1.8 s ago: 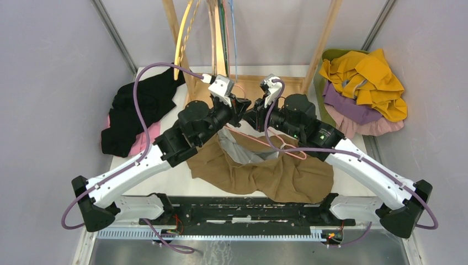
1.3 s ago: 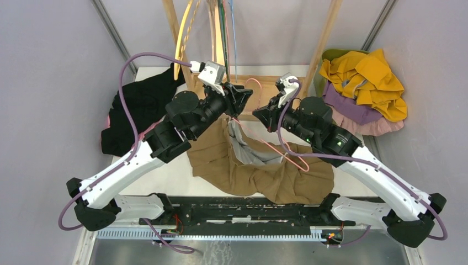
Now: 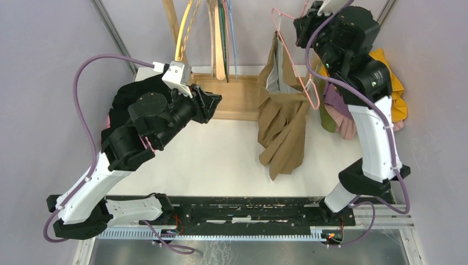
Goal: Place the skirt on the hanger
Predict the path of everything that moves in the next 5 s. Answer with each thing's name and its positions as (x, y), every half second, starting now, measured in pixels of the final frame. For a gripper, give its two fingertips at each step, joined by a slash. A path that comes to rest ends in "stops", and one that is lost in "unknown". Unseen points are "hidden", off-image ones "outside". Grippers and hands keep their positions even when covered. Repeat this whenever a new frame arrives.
brown pleated skirt: (282, 111) (268, 89) (262, 82) (265, 84) stops
pink wire hanger: (298, 51) (286, 36) (279, 29) (282, 31) (285, 32) stops
yellow pleated skirt: (367, 82) (367, 82) (367, 82) (367, 82) (367, 82) (367, 82) (367, 82) (367, 82) (363, 79) (361, 88) (333, 139)
robot's left gripper: (214, 94)/(221, 96) (224, 103)/(230, 105) (228, 106)/(234, 108) (231, 109)/(237, 110) (228, 112)/(234, 114) (226, 115)/(243, 121) (225, 121)/(246, 129) (226, 122)/(246, 129) (225, 123)/(244, 131) (219, 125)/(239, 132) (217, 136)/(234, 143)
robot's right gripper: (298, 19)/(298, 19) outside outside (279, 5)/(279, 5) (298, 16)/(309, 19) (364, 49)/(374, 58) (359, 58)/(371, 69) (357, 65)/(361, 68) (359, 59)/(359, 59) (392, 34)/(392, 34) (382, 70)/(382, 70)

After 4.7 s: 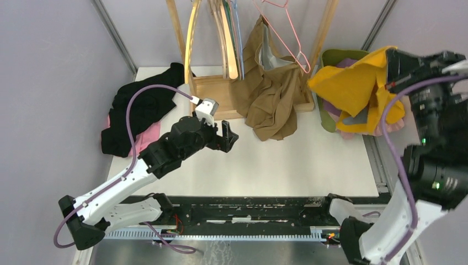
yellow pleated skirt: (360, 91) (320, 163) (302, 157) (293, 148) (274, 175) (273, 167) (273, 165) (273, 165) (273, 165) (260, 163) (247, 167)
robot's left gripper: (219, 129)/(237, 136) (215, 137)/(232, 145) (214, 140)/(231, 146) (212, 139)/(230, 145) (202, 146)/(219, 150) (215, 146)/(235, 148) (227, 130)/(244, 131) (234, 128)/(249, 129) (248, 127)/(250, 128) (238, 118)/(238, 118) (233, 175)/(233, 175)
robot's right gripper: (393, 47)/(393, 47) (358, 81)/(358, 81) (334, 75)/(334, 75) (276, 75)/(276, 75) (223, 161)/(228, 158) (263, 118)/(272, 117) (274, 132)/(283, 131) (280, 133)/(289, 133) (282, 134)/(290, 134) (284, 131)/(293, 131) (280, 130)/(287, 130)

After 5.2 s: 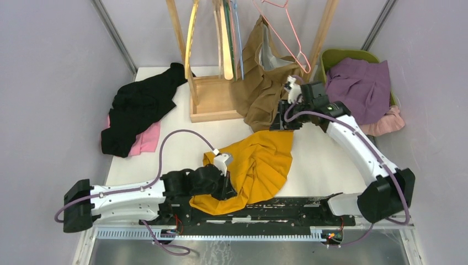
yellow pleated skirt: (247, 172) (251, 172) (250, 174) (249, 177) (247, 179) (253, 177) (266, 179) (274, 180) stops
robot's left gripper: (236, 193)/(236, 193) (242, 199)/(242, 199) (242, 201)/(242, 201) (242, 201)/(242, 202) (241, 202)/(241, 202) (233, 197)/(233, 197) (224, 194)/(224, 194) (224, 203)/(224, 204) (223, 197)/(231, 199) (223, 185)/(235, 187) (236, 186)/(238, 187)
robot's right gripper: (270, 129)/(277, 128) (231, 129)/(238, 125) (220, 158)/(226, 152) (213, 167)/(218, 161) (216, 176)/(219, 171) (226, 160)/(226, 160) (254, 151)/(254, 151) (256, 149)/(264, 145) (238, 140)/(245, 136) (241, 139)/(248, 134) (243, 139)/(250, 135)

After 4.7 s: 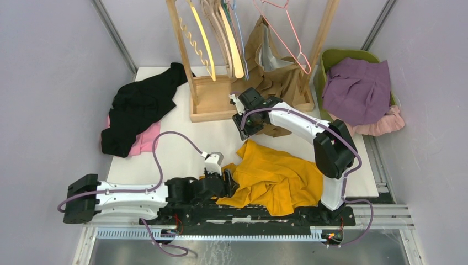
yellow pleated skirt: (272, 179) (272, 179) (271, 179) (271, 179) (254, 160) (244, 132) (245, 143) (248, 152) (249, 156) stops
yellow wavy plastic hanger: (198, 37) (194, 38) (194, 38) (189, 37) (189, 37) (189, 37) (188, 37) (189, 37) (188, 36) (187, 36) (193, 38)
robot's left gripper: (227, 183)/(238, 185) (235, 189)/(237, 189) (235, 190)/(237, 191) (237, 192)/(239, 192) (234, 150)/(234, 150) (219, 105)/(219, 105) (222, 176)/(222, 176) (227, 183)/(227, 184) (231, 204)/(237, 206) (224, 197)/(231, 199) (215, 190)/(232, 193)
robot's right gripper: (243, 138)/(250, 134) (243, 142)/(249, 138) (244, 146)/(250, 142) (247, 146)/(247, 146) (249, 114)/(249, 114) (266, 85)/(266, 85) (267, 158)/(270, 157) (278, 159)/(279, 158) (276, 163)/(284, 160) (274, 165)/(285, 162) (274, 158)/(285, 156)

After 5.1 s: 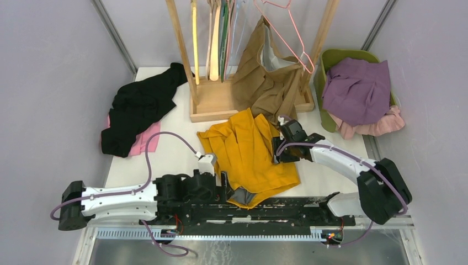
yellow pleated skirt: (249, 157) (241, 150) (239, 142) (239, 144) (237, 151) (234, 153) (235, 157) stops
robot's left gripper: (215, 189)/(233, 191) (222, 178)/(222, 178) (220, 157)/(220, 157) (213, 157)/(215, 157) (208, 174)/(224, 174) (206, 177)/(222, 175) (215, 186)/(215, 186) (215, 184)/(215, 184) (210, 174)/(222, 173) (206, 175)/(220, 174) (204, 159)/(222, 157)
robot's right gripper: (273, 161)/(284, 160) (267, 153)/(272, 153) (264, 137)/(267, 137) (273, 132)/(274, 132) (268, 151)/(272, 150) (258, 164)/(263, 162) (269, 165)/(269, 165) (265, 149)/(269, 147) (260, 85)/(267, 82) (233, 69)/(237, 68) (221, 75)/(225, 73)

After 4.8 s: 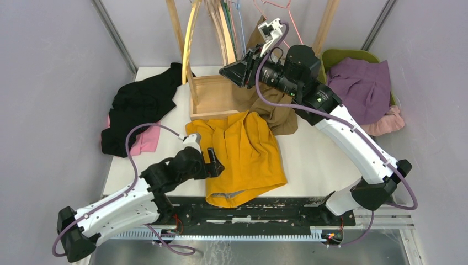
yellow wavy plastic hanger: (190, 37) (191, 37) (191, 37) (190, 37) (188, 38) (186, 49) (181, 69) (180, 92) (199, 131) (215, 158) (211, 168)
robot's left gripper: (205, 169)/(223, 167) (189, 123)/(212, 120) (175, 72)/(202, 69) (174, 51)/(196, 48) (187, 45)/(189, 45) (187, 40)/(189, 41) (174, 55)/(176, 56) (176, 106)/(178, 106) (182, 145)/(184, 145) (197, 168)/(199, 168) (198, 179)/(199, 180)
robot's right gripper: (221, 69)/(224, 67) (235, 91)/(239, 89) (248, 106)/(251, 104) (256, 115)/(260, 112) (255, 120)/(259, 117) (254, 122)/(257, 119) (252, 123)/(256, 120) (251, 127)/(255, 124) (259, 138)/(263, 135) (267, 141)/(272, 139) (273, 165)/(278, 163)

